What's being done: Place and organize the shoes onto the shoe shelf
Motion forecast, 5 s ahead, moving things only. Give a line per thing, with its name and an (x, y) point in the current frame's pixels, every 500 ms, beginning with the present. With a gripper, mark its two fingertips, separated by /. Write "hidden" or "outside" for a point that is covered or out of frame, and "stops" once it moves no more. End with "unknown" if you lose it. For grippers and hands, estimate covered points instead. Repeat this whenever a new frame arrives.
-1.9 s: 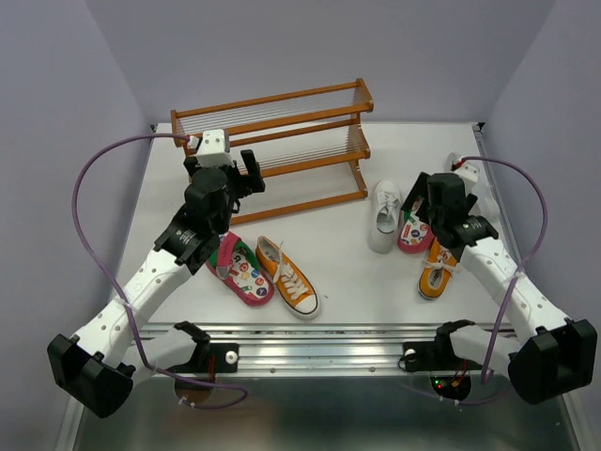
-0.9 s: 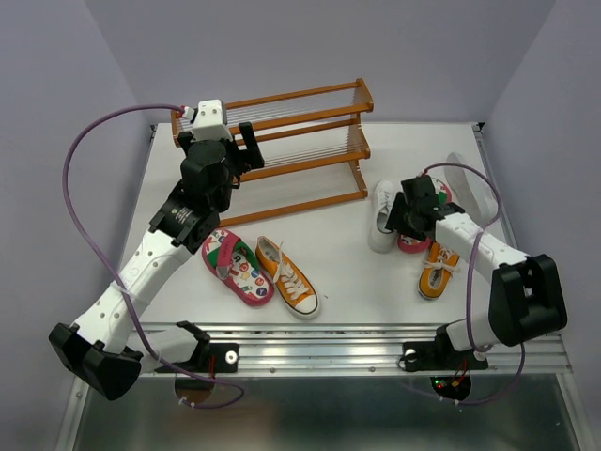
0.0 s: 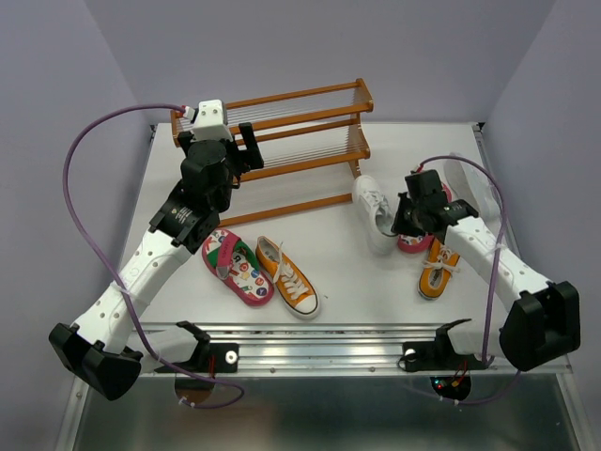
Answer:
white sneaker: (375, 215) (379, 189) (368, 176) (347, 162) (345, 142) (343, 133) stops
robot's left gripper: (215, 144)/(253, 139) (215, 144)/(253, 139) (213, 145)/(251, 140) (210, 145)/(248, 140) (201, 146)/(239, 139) (200, 148)/(239, 141) (199, 148)/(238, 141) (198, 149)/(237, 142) (209, 151)/(246, 146) (215, 152)/(252, 148) (215, 152)/(252, 149)
robot's right gripper: (395, 229)/(395, 229) (399, 204)/(399, 204) (388, 185)/(388, 185) (370, 171)/(370, 171) (366, 153)/(366, 153) (362, 145)/(362, 145) (351, 136)/(369, 140) (379, 150)/(413, 160) (427, 208)/(457, 225) (420, 213)/(444, 223) (432, 218)/(434, 219)

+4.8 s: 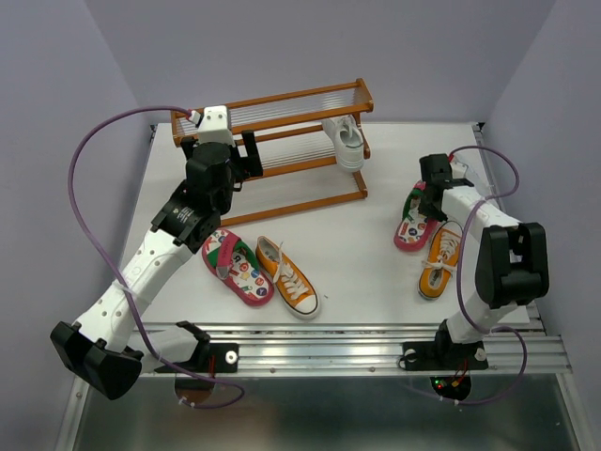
pink patterned sandal: (420, 213) (414, 210) (417, 113) (357, 84) (334, 75) (292, 90) (288, 90) (288, 86) (293, 82) (292, 85) (290, 95)
robot's left gripper: (216, 152)/(253, 149) (215, 152)/(252, 149) (216, 152)/(253, 149) (203, 152)/(241, 147) (197, 157)/(235, 150) (192, 158)/(230, 150) stops
robot's right gripper: (431, 215)/(436, 217) (432, 214)/(434, 215) (437, 126)/(440, 126) (370, 72)/(372, 72) (354, 70)/(356, 71) (316, 86)/(318, 86) (308, 88)/(311, 89) (310, 83)/(312, 84) (314, 82)/(317, 83) (312, 82)/(316, 83) (308, 89)/(311, 89)

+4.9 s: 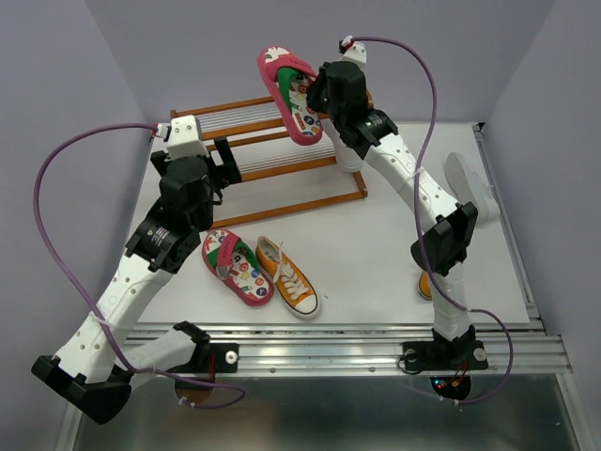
pink patterned sandal: (290, 95) (292, 96) (293, 99) (275, 114) (272, 113) (277, 110) (280, 112) stops
robot's left gripper: (189, 162)/(227, 154) (189, 162)/(227, 154) (189, 162)/(227, 154) (189, 162)/(228, 154) (189, 162)/(227, 154) (186, 164)/(224, 155) (186, 164)/(224, 155) (184, 167)/(222, 158) (191, 212)/(222, 201) (211, 266)/(236, 250) (220, 279)/(237, 266)
robot's right gripper: (309, 88)/(311, 89) (308, 91)/(310, 92) (308, 95)/(311, 96) (293, 107)/(295, 107) (292, 105)/(295, 106) (297, 102)/(300, 103) (287, 92)/(308, 98) (278, 89)/(313, 96) (349, 80)/(388, 91) (346, 116)/(385, 123) (343, 118)/(381, 125)

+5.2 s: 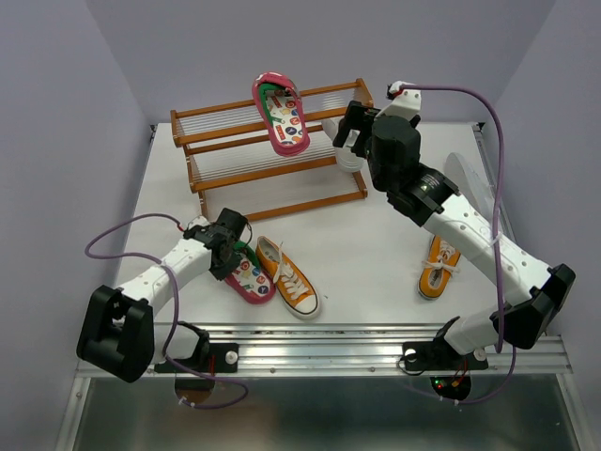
pink patterned sandal: (239, 266) (232, 250) (237, 223) (233, 164) (227, 122) (227, 107) (232, 110) stops
robot's left gripper: (226, 273)/(229, 271) (215, 256)/(217, 255) (220, 242)/(223, 241) (211, 167)/(214, 166) (206, 112)/(209, 111) (214, 111)/(216, 110) (217, 109)/(219, 108) (215, 106)/(231, 100) (182, 88)/(217, 78) (170, 135)/(206, 130) (170, 148)/(207, 143)
robot's right gripper: (343, 119)/(380, 127) (335, 124)/(372, 131) (336, 124)/(373, 131) (344, 119)/(381, 128) (358, 117)/(395, 128) (357, 117)/(394, 128) (353, 120)/(390, 130) (354, 122)/(391, 133) (418, 153)/(449, 170) (419, 224)/(445, 247) (415, 243)/(439, 266)

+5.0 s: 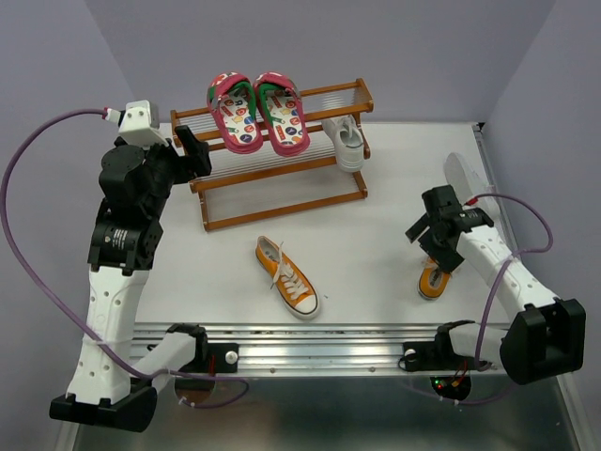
orange sneaker: (441, 260) (437, 262) (385, 240) (333, 223) (307, 215) (286, 209) (283, 211) stops
robot's left gripper: (170, 148)/(207, 143) (165, 147)/(201, 140) (158, 148)/(194, 139) (150, 154)/(187, 143) (143, 155)/(181, 143) (143, 155)/(181, 143) (145, 156)/(182, 144) (146, 156)/(183, 144) (155, 160)/(191, 149) (157, 164)/(192, 152) (155, 165)/(190, 153)
robot's right gripper: (415, 243)/(439, 266) (415, 275)/(417, 276) (361, 256)/(361, 256) (319, 241)/(319, 241) (294, 238)/(294, 238) (283, 230)/(285, 229) (284, 241)/(293, 236) (287, 240)/(301, 235) (294, 251)/(319, 239) (288, 246)/(310, 234) (286, 236)/(300, 229)

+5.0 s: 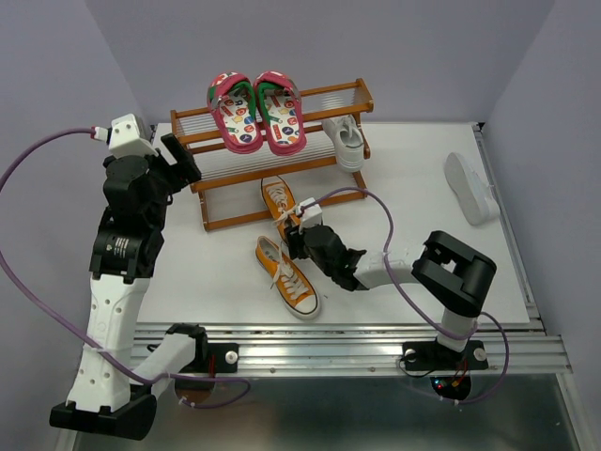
orange sneaker: (283, 212) (280, 206) (278, 198) (277, 188) stops
robot's left gripper: (155, 165)/(190, 153) (155, 166)/(190, 154) (153, 166)/(188, 154) (156, 172)/(190, 159) (193, 215)/(221, 205) (260, 242)/(286, 240) (262, 246)/(285, 249) (260, 237)/(285, 240) (261, 234)/(266, 234) (261, 259)/(261, 259) (256, 262)/(256, 262)
robot's right gripper: (285, 237)/(302, 229) (291, 230)/(292, 229) (282, 215)/(283, 214) (280, 205)/(282, 204) (274, 209)/(303, 199) (313, 226)/(344, 221) (356, 222)/(388, 228) (357, 223)/(389, 232) (357, 223)/(388, 231) (351, 227)/(383, 233) (308, 283)/(332, 265)

